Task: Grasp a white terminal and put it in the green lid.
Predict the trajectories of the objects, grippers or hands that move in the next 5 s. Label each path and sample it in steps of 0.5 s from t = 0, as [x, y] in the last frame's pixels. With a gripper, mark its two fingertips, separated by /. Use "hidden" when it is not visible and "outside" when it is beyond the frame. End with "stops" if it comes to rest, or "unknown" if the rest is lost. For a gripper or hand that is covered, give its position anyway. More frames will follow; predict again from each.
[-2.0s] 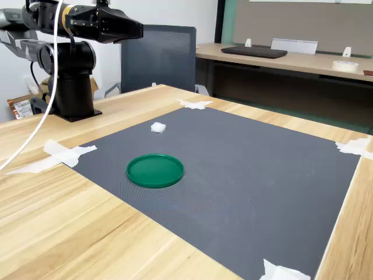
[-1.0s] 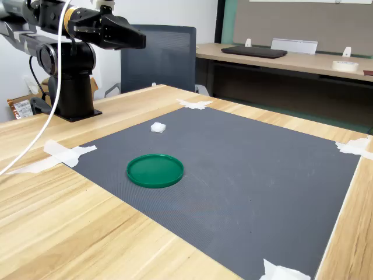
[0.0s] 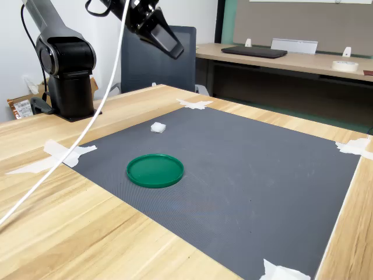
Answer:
gripper: [179, 57]/[179, 57] [153, 91]/[153, 91] [152, 67]/[152, 67] [140, 69]/[140, 69] [145, 74]/[145, 74] [158, 70]/[159, 71] [168, 69]/[175, 72] [160, 78]/[167, 86] [150, 89]/[163, 99] [145, 97]/[165, 104] [147, 104]/[165, 111]

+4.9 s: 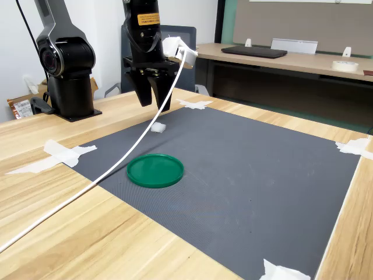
white terminal block: [158, 127] [158, 127] [158, 127] [158, 127] [158, 127] [164, 109] [166, 89] [162, 85] [156, 96] [155, 109] [161, 124]
gripper: [146, 104]/[165, 111] [147, 112]/[166, 120] [145, 119]/[166, 127] [148, 121]/[170, 128] [152, 126]/[166, 130] [162, 119]/[174, 122] [168, 86]/[176, 88] [157, 88]/[162, 89] [146, 104]/[148, 107] [158, 108]/[160, 114] [161, 122]/[164, 131]

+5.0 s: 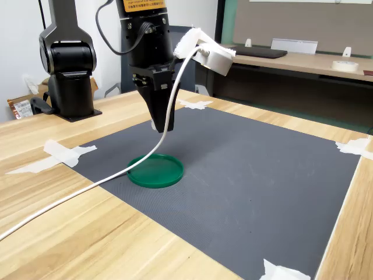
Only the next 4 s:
white terminal block: [161, 124] [160, 137] [158, 151] stops
gripper: [161, 122]/[164, 131] [151, 128]/[156, 138] [155, 128]/[162, 140] [158, 100]/[166, 108] [146, 83]/[150, 85] [170, 51]/[170, 51] [144, 34]/[144, 34] [140, 42]/[140, 42] [138, 39]/[138, 39]

